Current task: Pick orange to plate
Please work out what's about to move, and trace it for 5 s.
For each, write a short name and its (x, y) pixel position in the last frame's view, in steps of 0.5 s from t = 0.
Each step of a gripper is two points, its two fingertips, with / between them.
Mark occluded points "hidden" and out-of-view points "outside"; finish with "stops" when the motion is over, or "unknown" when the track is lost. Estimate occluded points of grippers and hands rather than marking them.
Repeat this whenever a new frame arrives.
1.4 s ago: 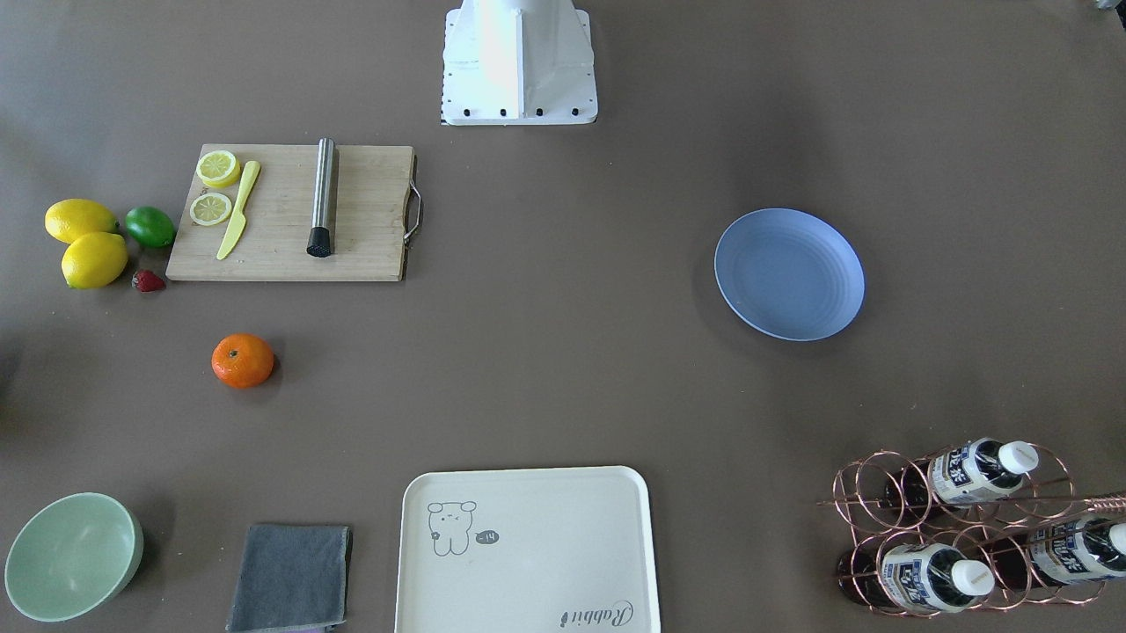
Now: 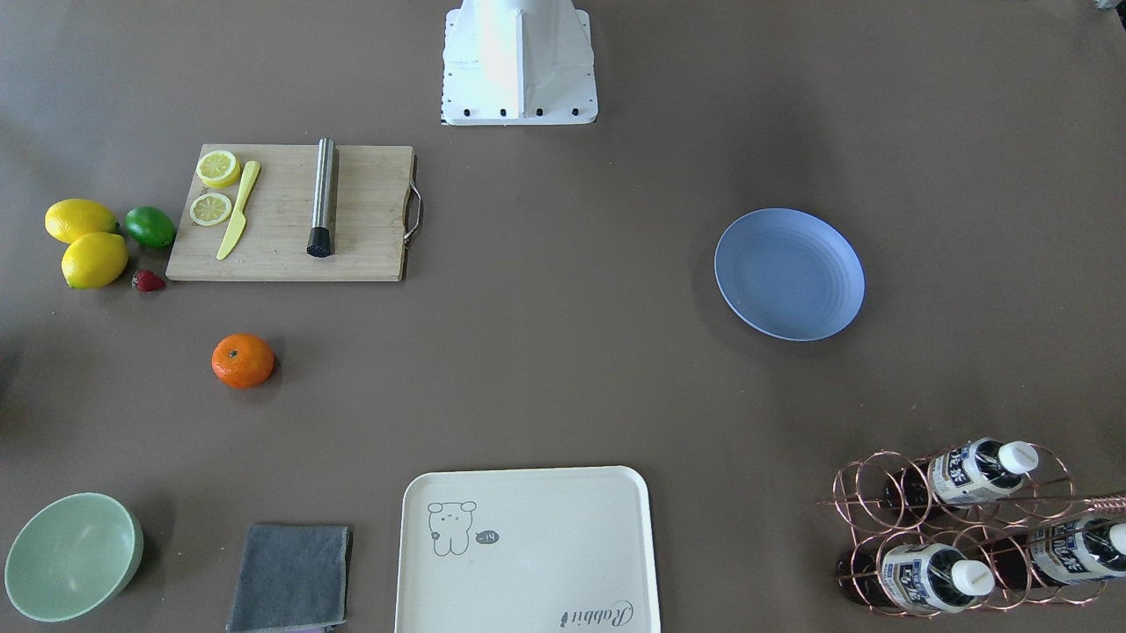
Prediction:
robot's left gripper: outside outside outside outside outside outside (1120, 237)/(1064, 210) (977, 277)/(924, 257) (889, 293)/(841, 272) (873, 301)/(841, 286) (861, 298)/(831, 284)

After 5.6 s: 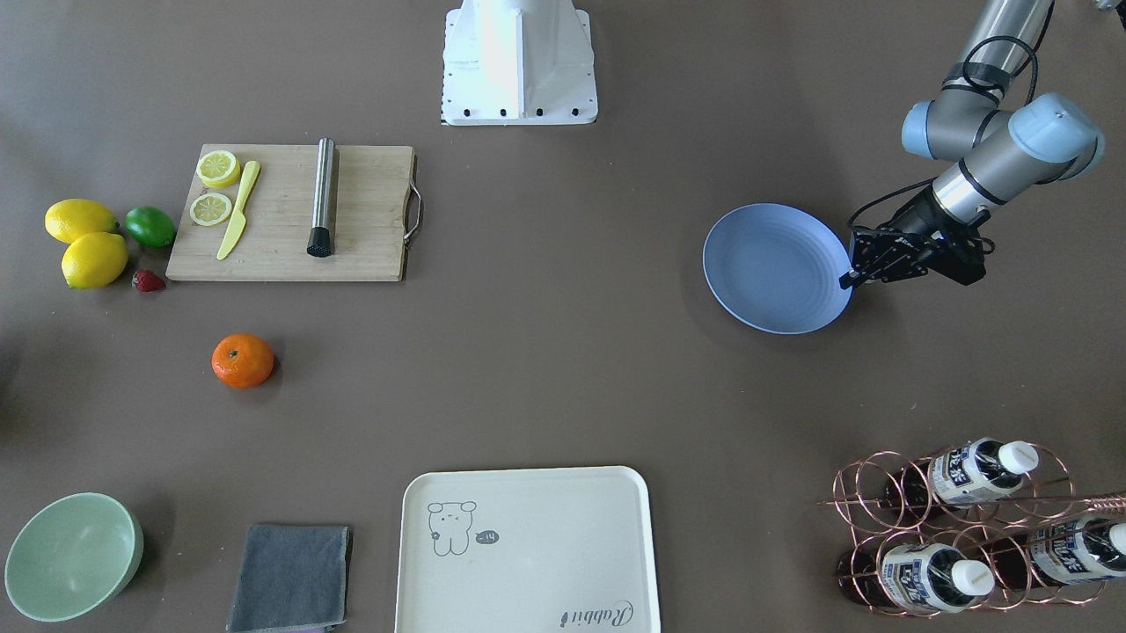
blue plate: (778, 269) (752, 269) (679, 268) (601, 267) (553, 257) (526, 257) (520, 264) stops
orange: (243, 360) (243, 360) (243, 360) (243, 360) (243, 360) (243, 360) (243, 360) (242, 361) (242, 362) (245, 359) (275, 333)
robot's left gripper: (841, 289)/(839, 288) (818, 288)/(816, 287) (774, 285)/(772, 285) (678, 273)/(676, 272) (622, 260)/(620, 260) (591, 257)/(589, 257) (604, 265)/(578, 261) (628, 268)/(571, 261) (628, 268)/(571, 260) (628, 267)/(571, 258) (671, 285)/(609, 271)
robot's right gripper: outside outside outside (99, 304)/(23, 309) (188, 327)/(117, 327) (221, 347)/(152, 346) (239, 355)/(172, 353) (265, 360)/(198, 357) (270, 367)/(206, 364) (276, 370)/(225, 368) (304, 343)/(252, 345)

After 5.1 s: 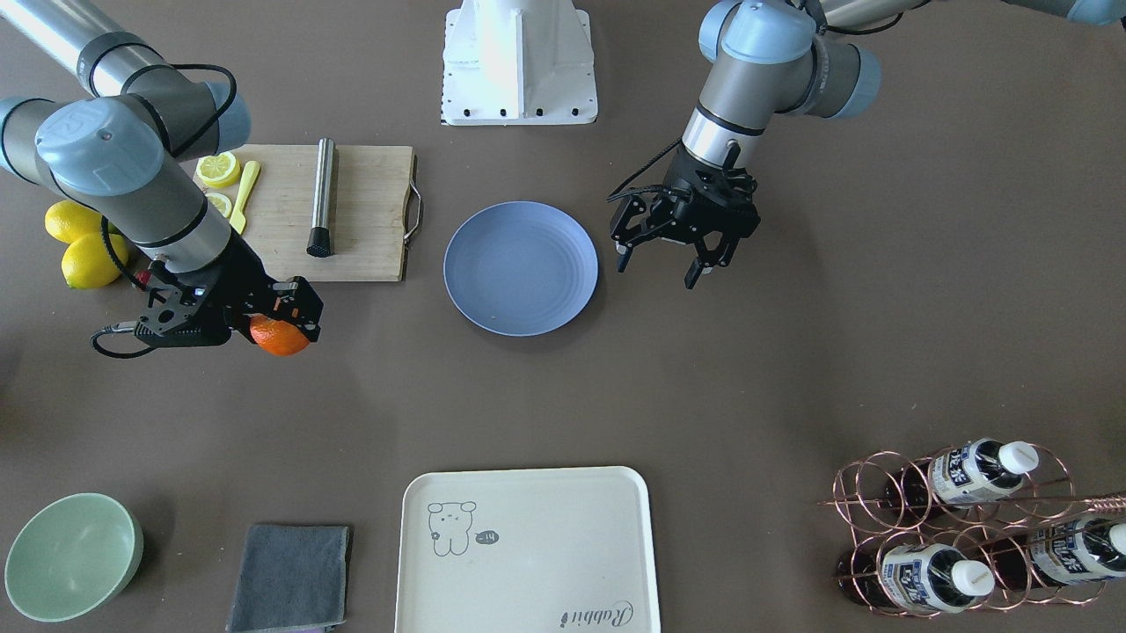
orange: (280, 329) (409, 285) (474, 267) (502, 264) (524, 262) stops
robot's left gripper: (681, 289)/(618, 274) (747, 313)/(679, 295) (815, 324)/(747, 307) (846, 320)/(778, 306) (850, 321)/(782, 307) (871, 318)/(803, 305) (1008, 301)/(931, 288) outside outside outside outside
robot's right gripper: (313, 338)/(262, 339) (440, 301)/(387, 300) (518, 268)/(468, 267) (540, 275)/(492, 274) (552, 272)/(496, 270) (544, 274)/(483, 271) (422, 274)/(348, 270) (152, 296)/(63, 303) outside outside outside

